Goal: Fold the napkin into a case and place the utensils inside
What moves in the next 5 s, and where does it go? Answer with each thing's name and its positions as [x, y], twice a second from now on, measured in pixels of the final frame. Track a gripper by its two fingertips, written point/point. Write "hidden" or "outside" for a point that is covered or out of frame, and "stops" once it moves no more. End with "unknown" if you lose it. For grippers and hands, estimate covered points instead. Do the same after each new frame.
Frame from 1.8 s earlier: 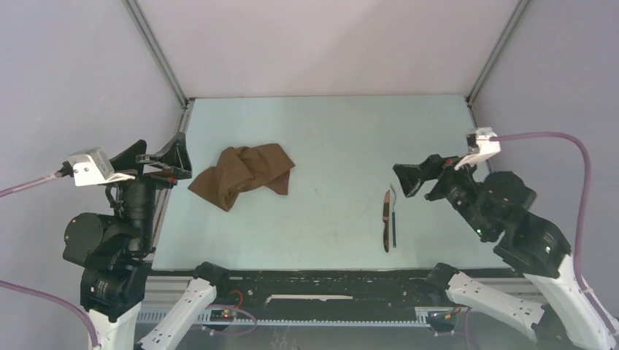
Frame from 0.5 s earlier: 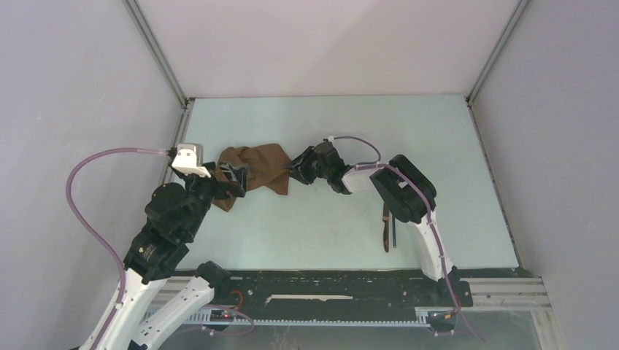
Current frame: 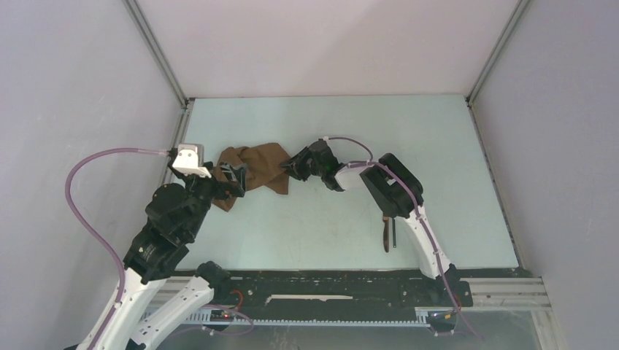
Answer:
brown cloth napkin: [242, 173] [282, 179] [301, 187] [308, 194] [304, 207] [295, 220] [294, 219] [292, 214] [290, 207] [265, 163] [270, 181]
robot's left gripper: [214, 161]/[246, 162] [236, 173]/[263, 173] [283, 208]/[307, 210] [284, 197]/[297, 204] [251, 175]/[251, 175] [244, 199]/[244, 199] [245, 188]/[245, 188] [252, 178]/[252, 178] [248, 171]/[248, 171] [193, 109]/[193, 109] [233, 101]/[233, 101]
robot's right gripper: [280, 165]/[283, 169] [306, 167]/[306, 167] [331, 192]/[331, 192] [338, 189]/[338, 189] [345, 225]/[346, 225] [345, 223]/[364, 221] [340, 216]/[355, 216] [348, 228]/[363, 229] [353, 228]/[353, 228] [347, 181]/[347, 181] [358, 216]/[358, 216]

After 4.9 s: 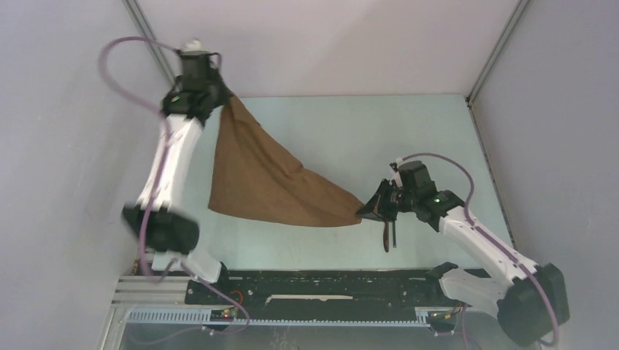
brown cloth napkin: [267, 181] [293, 186] [293, 186] [293, 186] [294, 185] [295, 147] [272, 130] [269, 209] [285, 209] stops
robot's left gripper: [225, 93]/[225, 93] [222, 168]/[240, 161] [229, 222]/[244, 212] [233, 222]/[244, 213] [240, 208]/[240, 208] [228, 97]/[228, 97] [165, 96]/[165, 96] [154, 130]/[154, 130] [220, 143]/[221, 143] [225, 142]/[238, 128] [239, 178]/[248, 165]
robot's right gripper: [357, 214]/[357, 214] [356, 216]/[356, 216] [355, 213]/[355, 213] [356, 213]/[356, 213] [355, 210]/[355, 210] [348, 119]/[348, 119] [355, 133]/[355, 133] [371, 145]/[371, 145] [347, 141]/[350, 143] [338, 131]/[352, 137] [329, 172]/[346, 173]

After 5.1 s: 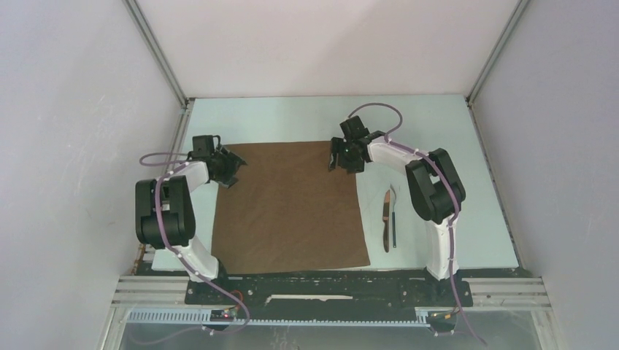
brown cloth napkin: [289, 207] [289, 205] [288, 196] [286, 188] stops
robot's left gripper: [238, 178]/[247, 164] [241, 160]/[246, 143] [248, 138]/[251, 121] [247, 125]/[254, 110] [253, 144]/[268, 130] [226, 186]/[247, 175] [229, 186]/[250, 177] stops
robot's right gripper: [330, 170]/[347, 172] [331, 155]/[347, 160] [335, 140]/[349, 147] [338, 128]/[353, 135] [342, 167]/[361, 170] [354, 232]/[368, 237] [352, 241]/[365, 247] [351, 246]/[362, 252] [350, 242]/[362, 248] stops

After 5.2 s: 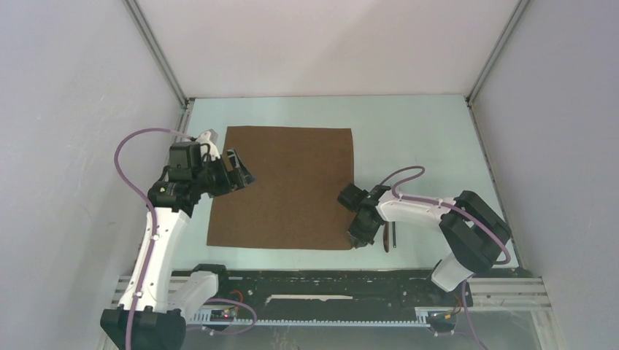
robot's left gripper: [233, 185]/[254, 178] [211, 231]/[229, 212] [200, 257]/[205, 242] [203, 255]/[211, 238] [208, 252]/[214, 239] [211, 235]/[213, 227] [210, 245]/[216, 226] [210, 255]/[217, 235] [206, 251]/[212, 235] [207, 229]/[207, 229] [209, 255]/[217, 232]
robot's right gripper: [355, 245]/[356, 246] [352, 242]/[352, 242] [347, 236]/[347, 236] [347, 236]/[347, 236] [346, 233]/[346, 233] stops

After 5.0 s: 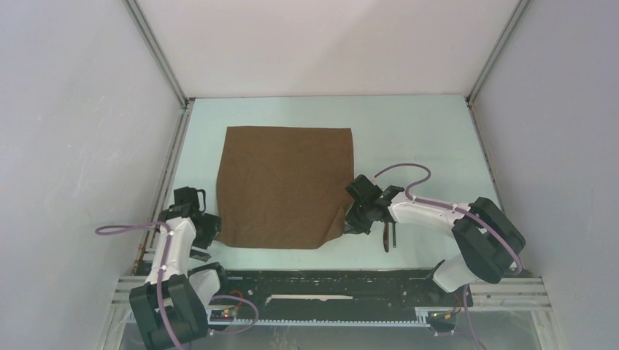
brown cloth napkin: [285, 188] [284, 189] [284, 189] [283, 189] [284, 186] [281, 179] [264, 175] [282, 194] [289, 193] [298, 173] [300, 183]
robot's left gripper: [208, 256]/[217, 233] [202, 256]/[211, 233] [206, 253]/[215, 233] [209, 247]/[212, 239] [212, 239]/[212, 239] [206, 202]/[206, 202] [164, 127]/[164, 127] [163, 117]/[163, 117] [219, 129]/[219, 129] [225, 126]/[225, 126] [237, 191]/[237, 191]
robot's right gripper: [345, 231]/[345, 231] [345, 231]/[345, 231] [345, 230]/[345, 230] [346, 230]/[346, 230] [347, 229]/[347, 229] [351, 207]/[351, 207] [363, 159]/[363, 159] [391, 123]/[391, 123] [364, 129]/[364, 129] [359, 113]/[359, 113] [368, 160]/[368, 160]

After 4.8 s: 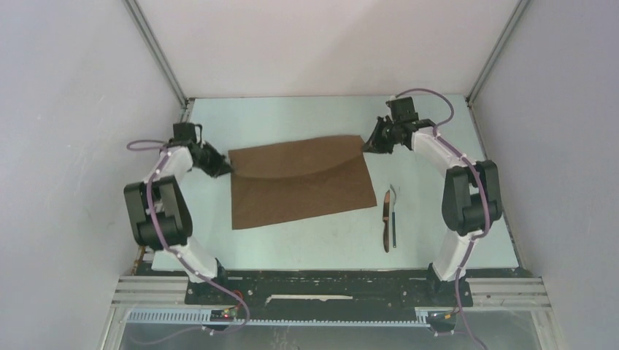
brown cloth napkin: [300, 181] [300, 187] [300, 190] [299, 191] stops
robot's left gripper: [235, 169]/[235, 169] [235, 213]/[235, 213] [238, 221]/[238, 221] [236, 219]/[236, 219] [238, 227]/[238, 227] [237, 227]/[237, 227] [234, 227]/[234, 227] [237, 234]/[237, 234] stops
robot's right gripper: [364, 150]/[364, 150] [371, 182]/[371, 182] [371, 188]/[371, 188] [372, 190]/[372, 190] stops

